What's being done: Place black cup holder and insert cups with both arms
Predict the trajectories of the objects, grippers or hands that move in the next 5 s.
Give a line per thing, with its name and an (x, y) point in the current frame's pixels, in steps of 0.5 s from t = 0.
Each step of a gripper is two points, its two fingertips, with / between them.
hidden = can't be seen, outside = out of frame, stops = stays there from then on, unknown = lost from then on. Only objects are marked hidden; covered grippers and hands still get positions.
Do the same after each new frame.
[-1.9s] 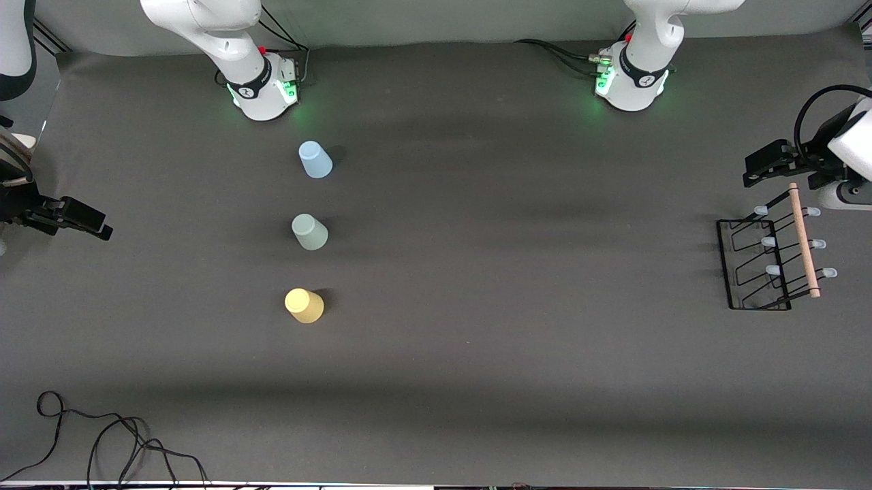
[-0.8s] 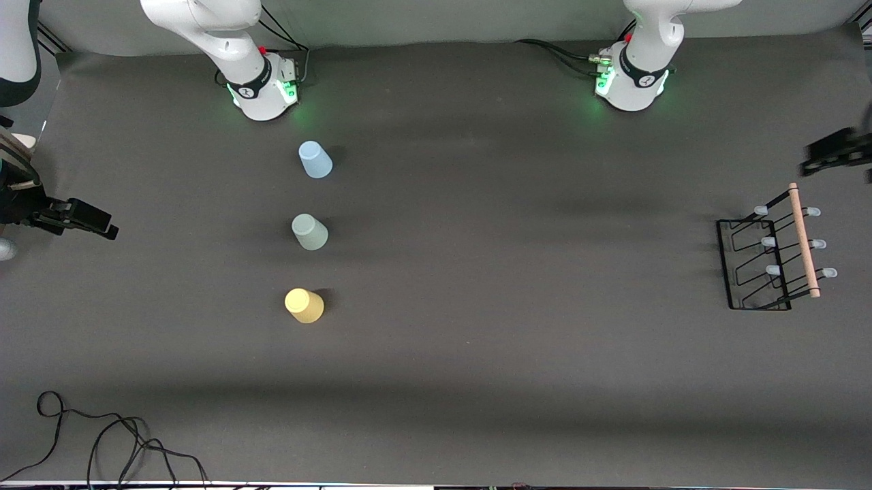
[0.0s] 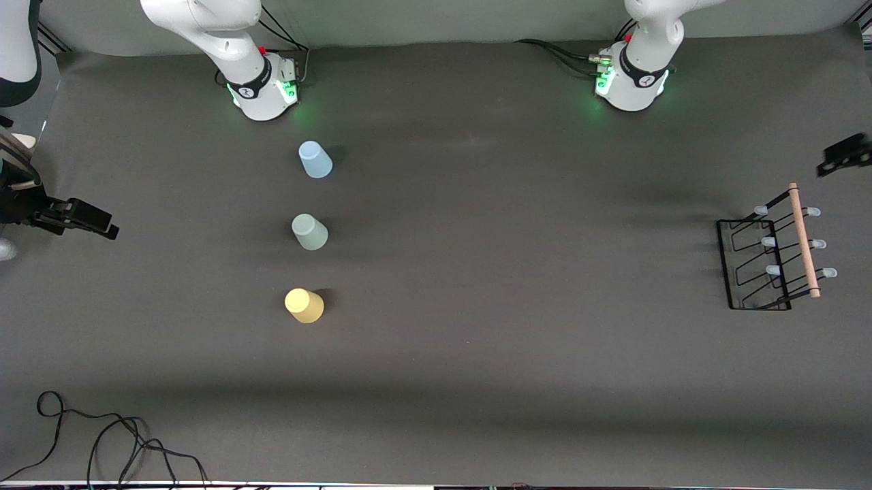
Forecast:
black wire cup holder with wooden handle: (774, 255) (774, 255) (774, 255) (773, 255) (786, 255) (802, 256) (643, 253) (502, 247) (460, 243) (440, 244) (438, 246)
robot's left gripper: (821, 173)/outside (789, 201)/(836, 209) (779, 218)/(822, 227) (787, 226)/(803, 229) (807, 227)/(814, 228) (825, 225)/(834, 226) (635, 229)/(643, 229) (482, 223)/(489, 222) (440, 219)/(447, 219) (429, 218)/(436, 218) (424, 222)/(438, 221)
robot's right gripper: (66, 230)/(115, 235) (66, 230)/(115, 234) (67, 230)/(115, 234) (67, 230)/(115, 234) (67, 230)/(115, 234) (67, 230)/(115, 234) (67, 229)/(116, 234) (67, 229)/(116, 233) (72, 226)/(120, 231) (140, 212)/(184, 222) (225, 212)/(263, 224)

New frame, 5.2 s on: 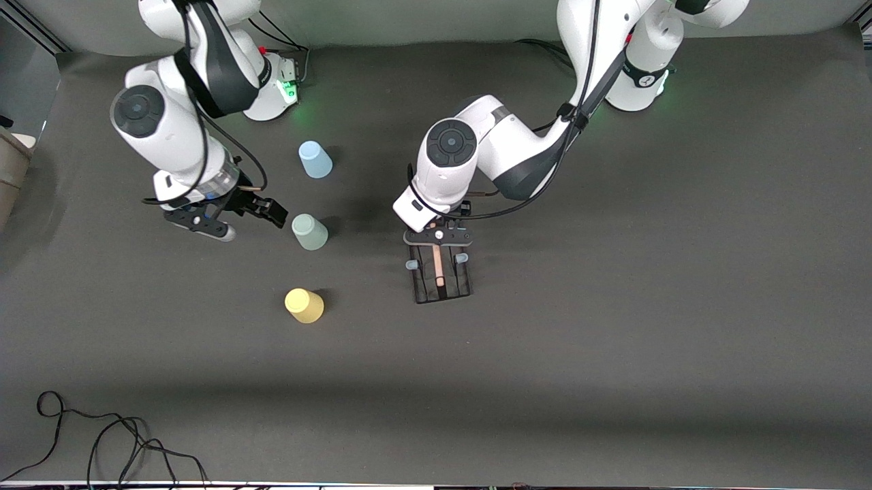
pale green cup: (309, 231) (309, 231) (309, 231) (308, 232) (306, 232) (308, 219) (353, 215) (395, 212) (403, 215) stops
robot's left gripper: (422, 221)/(441, 221) (453, 214)/(497, 217) (609, 208)/(658, 215) (714, 204)/(768, 211) (739, 199)/(797, 204) stops
robot's right gripper: (243, 213)/(280, 224) (267, 218)/(301, 227) (285, 230)/(319, 232) (286, 228)/(320, 228) (291, 229)/(315, 229) (284, 209)/(309, 213) (341, 189)/(367, 197) (383, 199)/(408, 210) (391, 199)/(416, 209) (382, 203)/(417, 218) (312, 243)/(351, 254)

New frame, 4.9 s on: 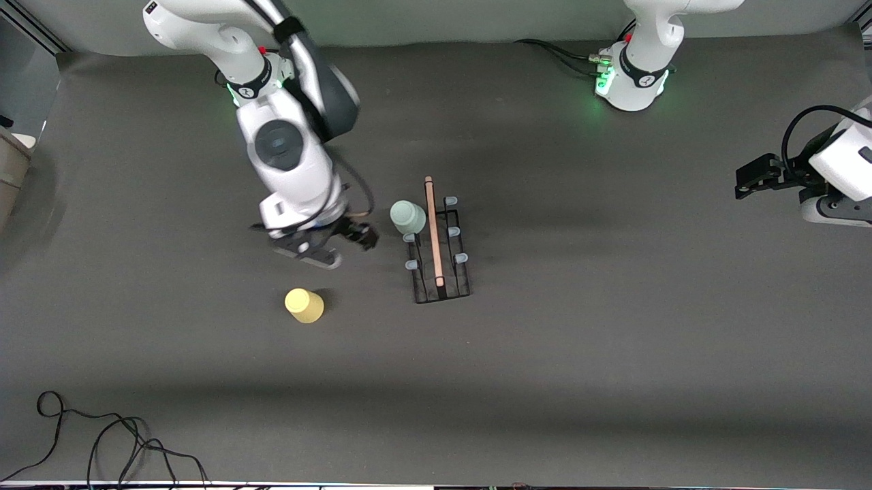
yellow cup: (304, 305) (304, 305) (304, 305) (306, 305) (309, 306) (322, 293) (343, 271) (386, 256) (396, 269) (406, 272) (412, 272)
robot's right gripper: (326, 235)/(364, 247) (266, 279)/(304, 287) (278, 308)/(314, 314) (285, 306)/(320, 312) (292, 299)/(325, 304) (294, 299)/(319, 302) (330, 262)/(355, 270) (373, 243)/(398, 254) (385, 256)/(409, 269) (397, 257)/(421, 269) (391, 258)/(424, 275)

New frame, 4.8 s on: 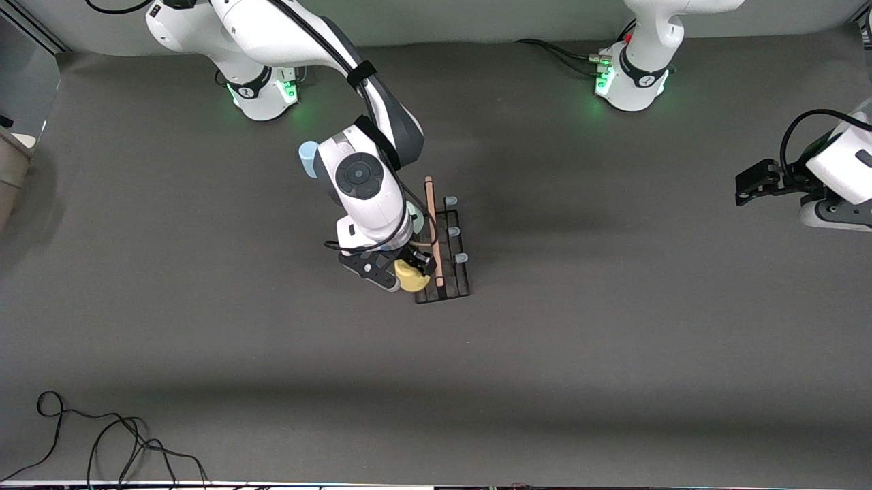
robot's right gripper: (396, 258)/(423, 272) (368, 256)/(403, 273) (233, 235)/(277, 244) (123, 216)/(168, 222) (97, 211)/(147, 217) (94, 212)/(144, 218) (82, 216)/(129, 223) (78, 209)/(125, 214) stops

